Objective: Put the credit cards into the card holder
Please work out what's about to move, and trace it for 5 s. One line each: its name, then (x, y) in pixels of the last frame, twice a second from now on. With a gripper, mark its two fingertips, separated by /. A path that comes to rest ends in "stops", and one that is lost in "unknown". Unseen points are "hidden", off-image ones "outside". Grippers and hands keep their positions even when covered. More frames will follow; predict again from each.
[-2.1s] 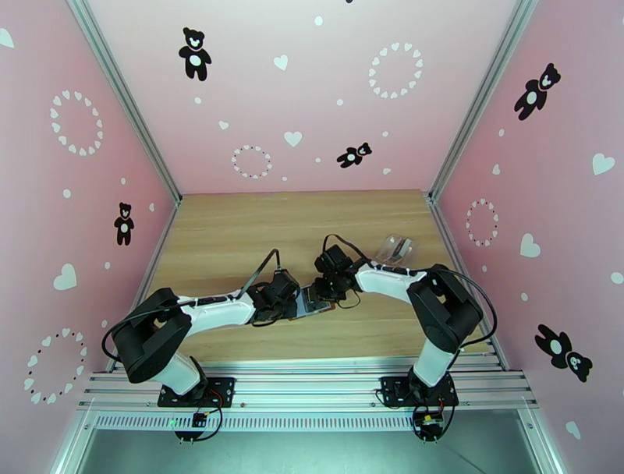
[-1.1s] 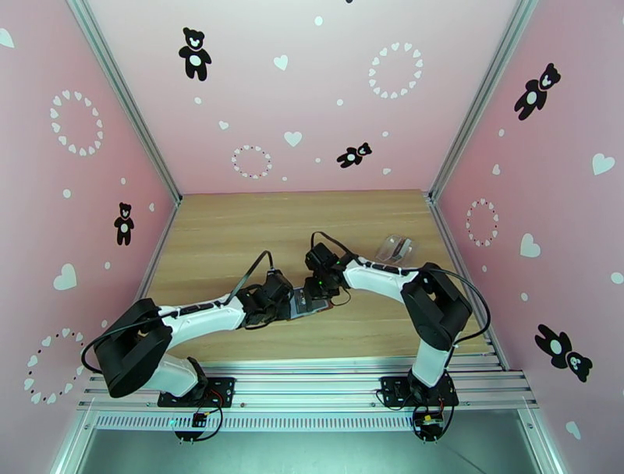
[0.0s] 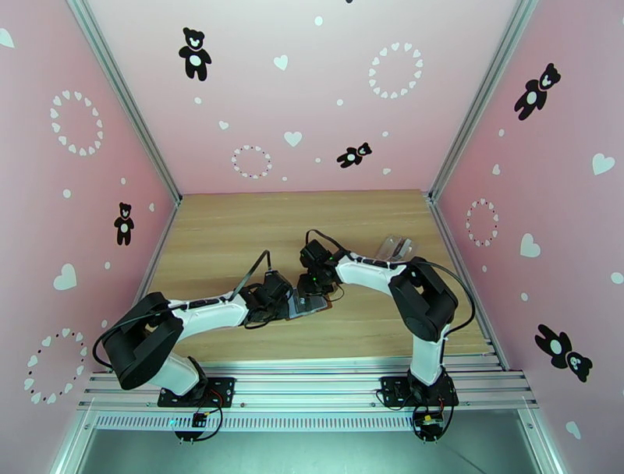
right gripper: (301, 290)/(307, 293) (297, 291)/(303, 294) (298, 292)/(304, 295) (299, 294)/(304, 297) (300, 296)/(306, 299) (308, 295)/(314, 298) (322, 292)/(327, 295) (327, 293)/(331, 296) (309, 297)/(314, 299) (302, 300)/(307, 302) (302, 300)/(307, 302)

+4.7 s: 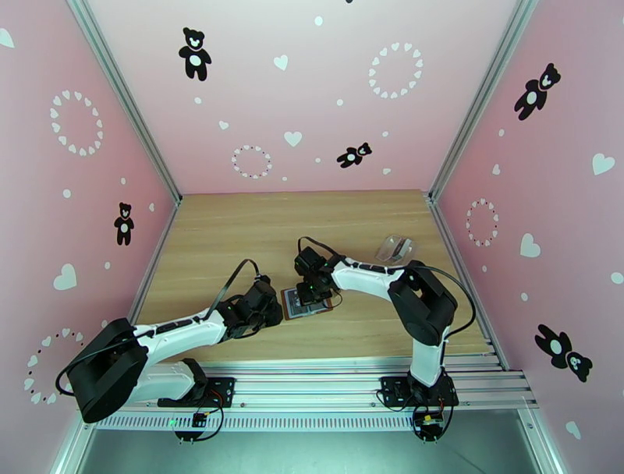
black credit card: (297, 302) (297, 302) (297, 302) (297, 301) (297, 300) (300, 298) (312, 295) (316, 295) stops
left gripper: (280, 312)/(281, 316) (282, 308)/(283, 315) (290, 301)/(291, 309) (292, 300)/(293, 308) (294, 300)/(295, 307) (299, 297)/(300, 304) (316, 287)/(317, 294) (316, 287)/(317, 294) (292, 301)/(293, 308) (290, 305)/(291, 310) (290, 307)/(291, 311)
right gripper: (302, 300)/(307, 302) (301, 300)/(306, 302) (301, 300)/(306, 302) (301, 300)/(306, 302) (301, 300)/(306, 302) (307, 299)/(312, 301) (330, 293)/(335, 295) (337, 292)/(342, 294) (344, 273)/(350, 275) (377, 240)/(385, 242) (392, 243)/(402, 246)

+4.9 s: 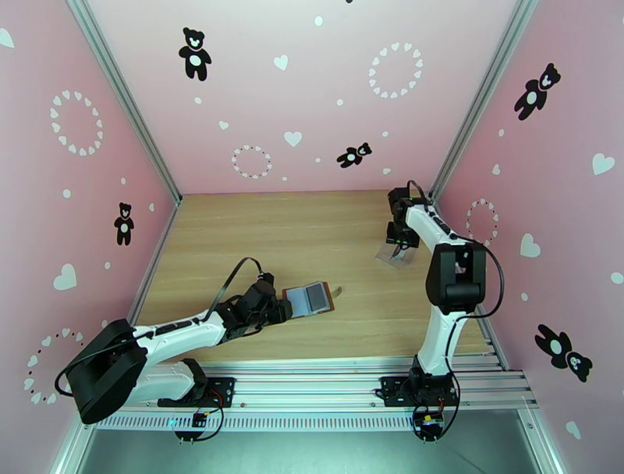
black credit card: (399, 248) (399, 248) (401, 250) (405, 254) (405, 254) (408, 254) (412, 254) (413, 255) (407, 252) (375, 248) (362, 248)
clear plastic card stand: (395, 251) (395, 251) (397, 252) (403, 256) (403, 256) (406, 256) (410, 256) (410, 257) (406, 255) (374, 250) (361, 252)
right gripper: (392, 243)/(402, 246) (394, 245)/(404, 248) (398, 248)/(407, 250) (402, 250)/(410, 252) (401, 250)/(410, 252) (403, 250)/(413, 252) (406, 250)/(416, 252) (408, 251)/(417, 253) (404, 251)/(410, 252) (371, 247)/(378, 248) (357, 245)/(364, 245)

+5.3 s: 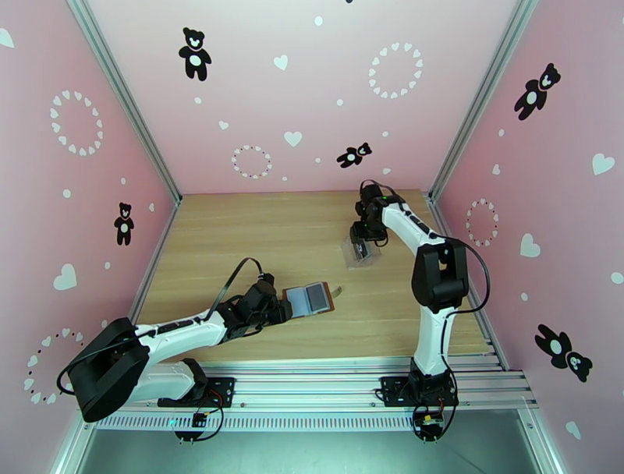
black credit card: (361, 248) (363, 248) (365, 249) (366, 249) (368, 249) (369, 248) (370, 248) stops
right gripper: (355, 239)/(364, 240) (358, 245)/(366, 245) (360, 247)/(368, 247) (361, 246)/(369, 246) (363, 246)/(371, 246) (364, 243)/(372, 243) (365, 244)/(372, 244) (366, 245)/(373, 244) stops

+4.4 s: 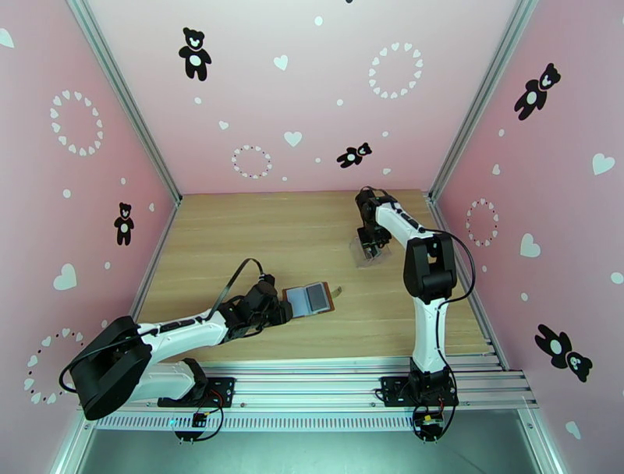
black credit card: (371, 248) (374, 247) (376, 246) (378, 246) (378, 246) (377, 246) (376, 246) (356, 261) (332, 280) (313, 295) (312, 296)
right gripper: (368, 246)/(373, 245) (370, 244)/(376, 243) (372, 242)/(378, 241) (373, 240)/(380, 240) (372, 239)/(379, 239) (371, 241)/(378, 241) (372, 243)/(377, 243) (355, 258)/(358, 259) (334, 276)/(336, 278) (317, 291)/(318, 294) (316, 292)/(317, 295)

